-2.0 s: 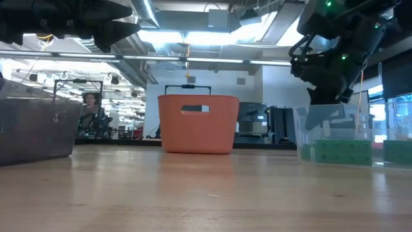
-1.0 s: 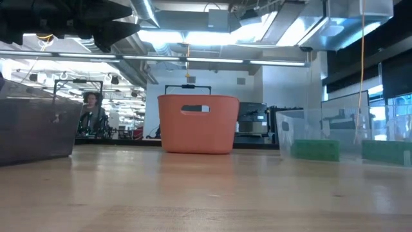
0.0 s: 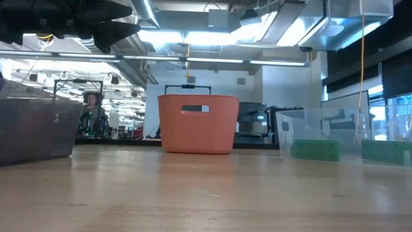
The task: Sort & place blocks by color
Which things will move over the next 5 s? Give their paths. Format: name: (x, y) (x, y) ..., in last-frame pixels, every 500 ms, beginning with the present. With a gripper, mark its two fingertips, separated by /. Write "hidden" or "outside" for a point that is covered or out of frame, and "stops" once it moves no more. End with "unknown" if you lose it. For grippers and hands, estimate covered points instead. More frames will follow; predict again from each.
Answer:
light brown block: hidden hidden hidden hidden hidden (301, 29) (252, 33) (199, 38) (183, 42) (183, 43) (174, 48)
robot's left gripper: (139, 27)/(133, 12) (139, 27)/(133, 12) (139, 27)/(133, 12) (139, 27)/(133, 12) (140, 28)/(134, 13) (139, 26)/(131, 8) (138, 21)/(127, 3) (156, 32)/(151, 14) (181, 41)/(180, 25) (193, 46)/(194, 33) (190, 48)/(190, 41)
robot's right gripper: outside outside outside outside outside outside/(368, 35) (203, 43)/(203, 52) (193, 38)/(194, 45) (178, 44)/(181, 51) (178, 44)/(181, 51) (179, 45)/(182, 55)

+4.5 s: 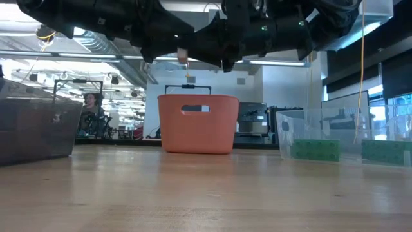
light brown block: (183, 43) (174, 48) (147, 39) (121, 26) (92, 18) (9, 23) hidden hidden hidden hidden hidden
robot's left gripper: (193, 46)/(194, 33) (190, 48)/(190, 41) (148, 34)/(148, 28) (136, 25)/(133, 16) (116, 16)/(109, 3) (1, 51)/outside outside (0, 116)/outside (11, 96)/outside (126, 27)/(119, 17) (144, 31)/(137, 17)
robot's right gripper: (178, 44)/(181, 51) (179, 45)/(182, 55) (217, 47)/(224, 61) (242, 19)/(242, 41) (242, 25)/(242, 46) stops

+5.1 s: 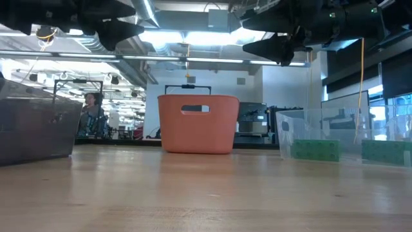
robot's left gripper: (144, 29)/(136, 13) (143, 28)/(137, 12) (140, 37)/(135, 21) (116, 54)/(113, 46) (110, 59)/(110, 59) (105, 57)/(105, 57) stops
robot's right gripper: (242, 26)/(242, 48) (242, 27)/(242, 47) (242, 27)/(242, 48) (243, 34)/(243, 55) (243, 34)/(243, 55) (243, 34)/(243, 56) (241, 35)/(245, 56) (266, 40)/(266, 41) (300, 42)/(300, 42) (315, 35)/(315, 35) (323, 42)/(323, 42)

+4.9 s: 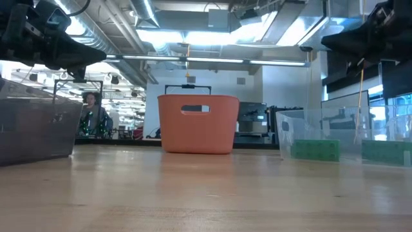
robot's right gripper: (322, 40)/(322, 40) (322, 56)/(322, 56) (322, 60)/(322, 60) stops

